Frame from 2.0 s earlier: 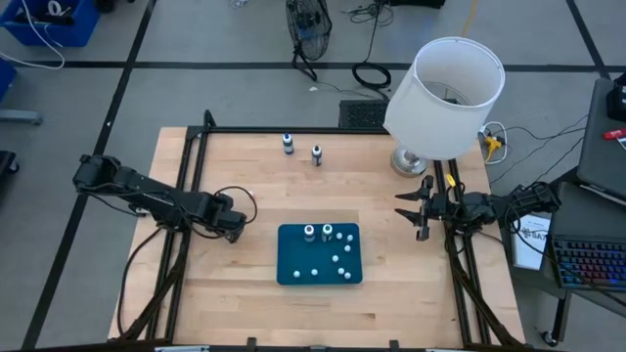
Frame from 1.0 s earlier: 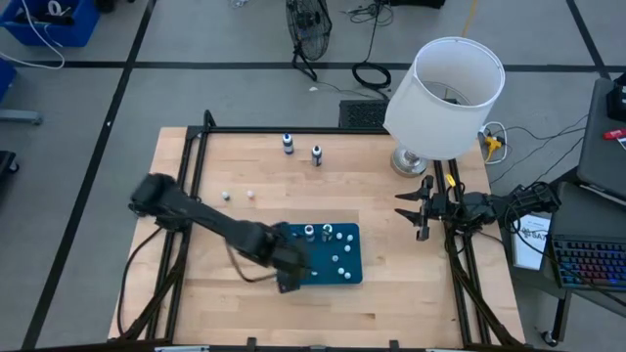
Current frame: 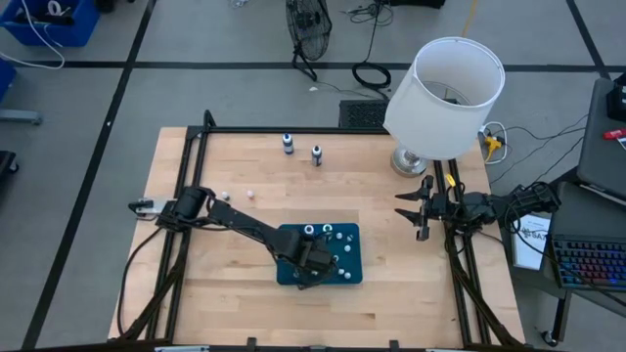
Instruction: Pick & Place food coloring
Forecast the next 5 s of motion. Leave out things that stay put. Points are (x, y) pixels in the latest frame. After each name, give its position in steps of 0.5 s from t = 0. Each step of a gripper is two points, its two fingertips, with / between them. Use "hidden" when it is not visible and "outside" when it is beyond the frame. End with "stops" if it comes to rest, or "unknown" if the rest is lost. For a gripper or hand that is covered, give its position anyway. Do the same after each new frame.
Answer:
robot's left gripper: (302, 254)/(304, 262) (303, 247)/(307, 260) (269, 202)/(275, 215) (249, 189)/(258, 196) (246, 187)/(255, 192) (246, 191)/(255, 196) (248, 191)/(257, 196) (247, 193)/(256, 198) (247, 191)/(257, 196) (245, 191)/(254, 196) (248, 193)/(252, 195)

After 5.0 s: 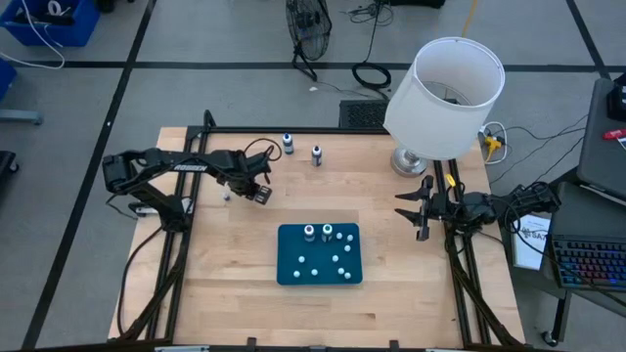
robot's left gripper: (248, 193)/(252, 195) (256, 209)/(258, 212) (278, 232)/(280, 236) (292, 253)/(293, 257) (289, 256)/(291, 262) (289, 254)/(291, 262) (259, 214)/(264, 222) (230, 195)/(237, 199) (224, 190)/(231, 192) stops

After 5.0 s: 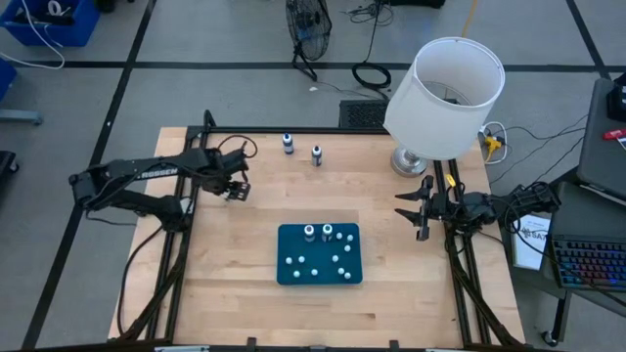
robot's left gripper: (220, 190)/(234, 195) (218, 193)/(231, 198) (217, 194)/(228, 198) (221, 196)/(229, 199) (222, 195)/(230, 199) (219, 197)/(227, 200) (219, 197)/(227, 200) (220, 195)/(228, 198) (219, 196)/(227, 199) (221, 196)/(225, 197) (251, 209)/(253, 211)

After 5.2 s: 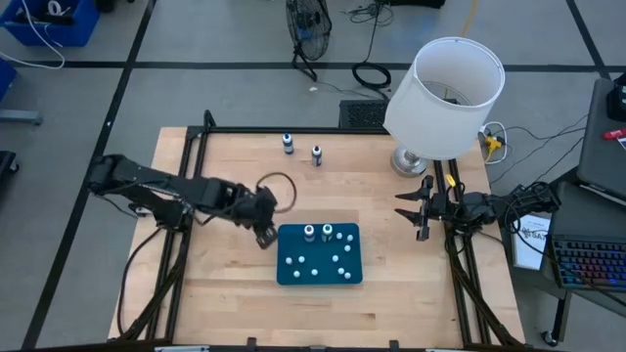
robot's left gripper: (271, 219)/(274, 222) (318, 248)/(318, 253) (321, 247)/(321, 252) (320, 246)/(321, 250) (319, 251)/(320, 256) (321, 249)/(321, 254) (325, 258)/(325, 263) (324, 258)/(324, 262) (321, 257)/(322, 262) (321, 258)/(322, 264) (322, 256)/(325, 270)

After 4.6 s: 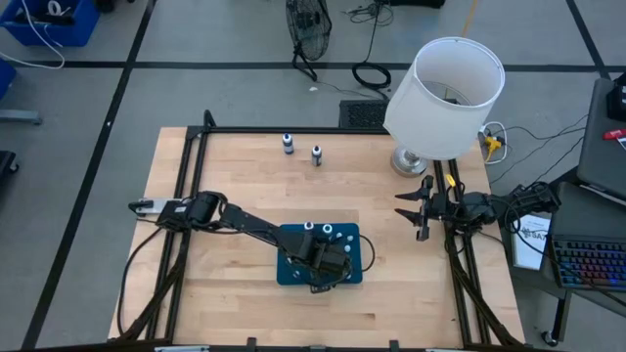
robot's left gripper: (320, 256)/(322, 266) (324, 256)/(327, 270) (326, 250)/(328, 266) (293, 220)/(301, 236) (278, 215)/(284, 230) (254, 208)/(254, 222) (245, 201)/(245, 214) stops
robot's right gripper: (394, 207)/(396, 196) (394, 207)/(396, 196) (394, 208)/(395, 197) (393, 208)/(395, 197) (393, 208)/(395, 197) (393, 208)/(395, 197) (394, 208)/(395, 197) (404, 199)/(403, 189) (409, 183)/(410, 174) (327, 182)/(333, 172) (311, 149)/(320, 138)

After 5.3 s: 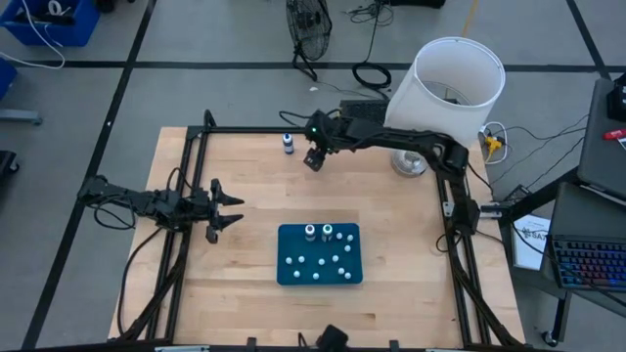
dark food coloring bottle: hidden hidden hidden hidden hidden hidden (336, 224) (334, 245) (332, 246) (335, 245) (338, 245)
robot's right gripper: (310, 152)/(319, 140) (312, 154)/(320, 144) (311, 159)/(319, 149) (311, 159)/(319, 149) (314, 157)/(318, 151) (308, 157)/(312, 149) (331, 201)/(333, 191) (340, 243)/(341, 233) (333, 251)/(332, 242) (337, 248)/(337, 239) (340, 247)/(341, 239)

